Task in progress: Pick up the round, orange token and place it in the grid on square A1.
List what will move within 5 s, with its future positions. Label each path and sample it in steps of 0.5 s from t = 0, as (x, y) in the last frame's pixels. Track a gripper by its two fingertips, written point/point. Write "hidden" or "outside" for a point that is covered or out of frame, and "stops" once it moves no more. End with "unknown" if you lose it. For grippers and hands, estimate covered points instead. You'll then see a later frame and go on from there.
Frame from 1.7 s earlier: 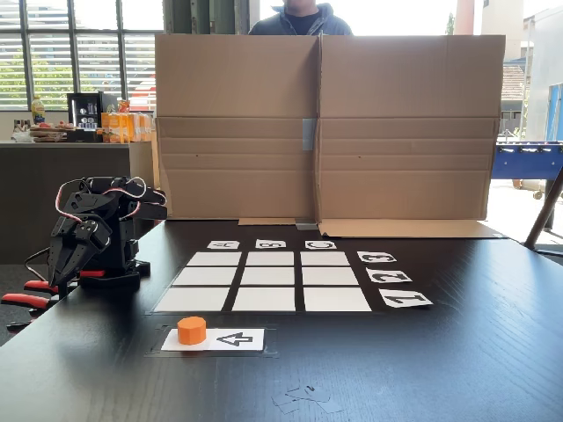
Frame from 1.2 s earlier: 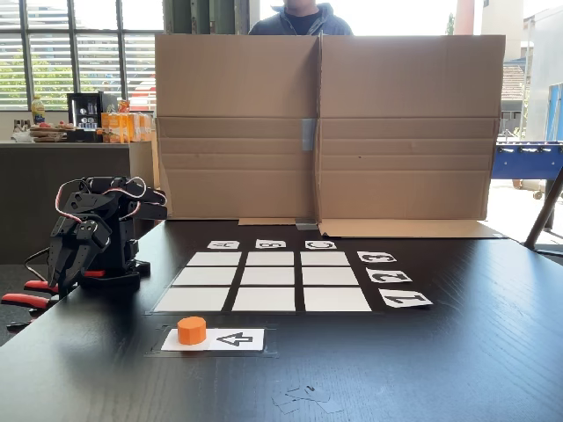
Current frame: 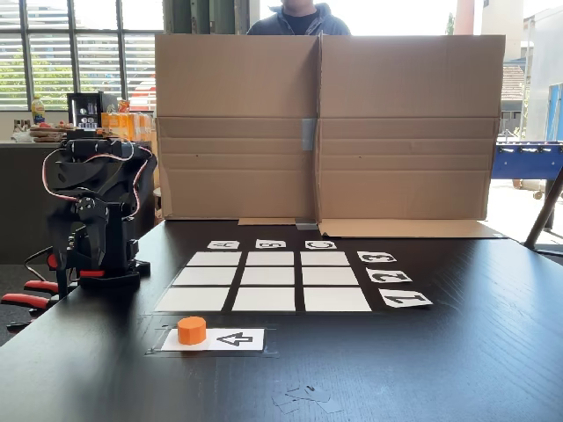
orange token: (192, 331) (192, 331) (192, 331) (192, 331) (192, 331) (192, 331) (192, 331) (192, 331) (191, 331) (190, 332) (194, 307)
black robot gripper: (63, 271)/(99, 266) (82, 276)/(119, 272) (101, 282)/(140, 278) (124, 293)/(164, 289) (152, 308)/(192, 302) (173, 321)/(214, 314) (174, 327)/(212, 321) (175, 333)/(211, 327) (176, 338)/(210, 332) (175, 338)/(208, 333) (180, 313)/(211, 308)

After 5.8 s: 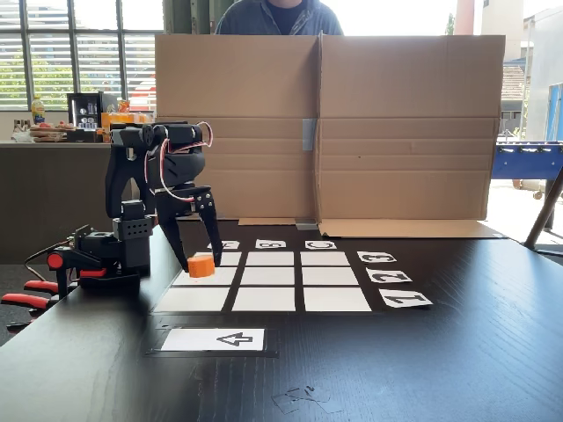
orange token: (201, 266) (197, 249) (190, 243) (185, 254) (185, 264) (185, 277) (185, 290) stops
black robot gripper: (187, 273)/(217, 266) (183, 256)/(212, 249) (177, 249)/(205, 242) (172, 259)/(199, 251) (172, 271)/(199, 263) (172, 283)/(198, 276) (172, 295)/(198, 288) (173, 296)/(199, 288) (173, 296)/(202, 288) (173, 297)/(213, 285) (180, 296)/(221, 282)

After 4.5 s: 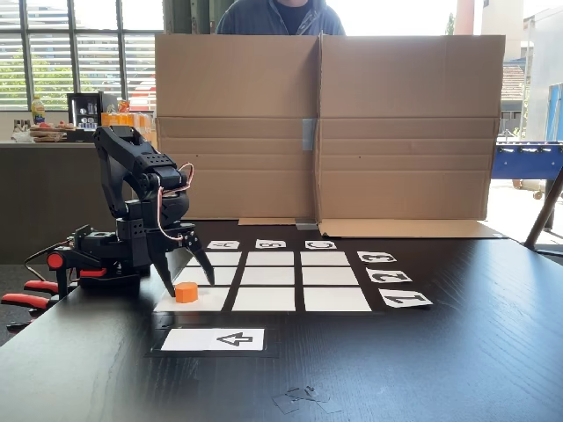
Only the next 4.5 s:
black robot gripper: (173, 297)/(213, 285) (180, 296)/(221, 282) (146, 257)/(176, 249) (102, 208)/(117, 208) (62, 190)/(84, 189) (37, 222)/(82, 217) (35, 261)/(75, 261) (42, 282)/(72, 282) (47, 287)/(66, 287) (53, 293)/(59, 293)

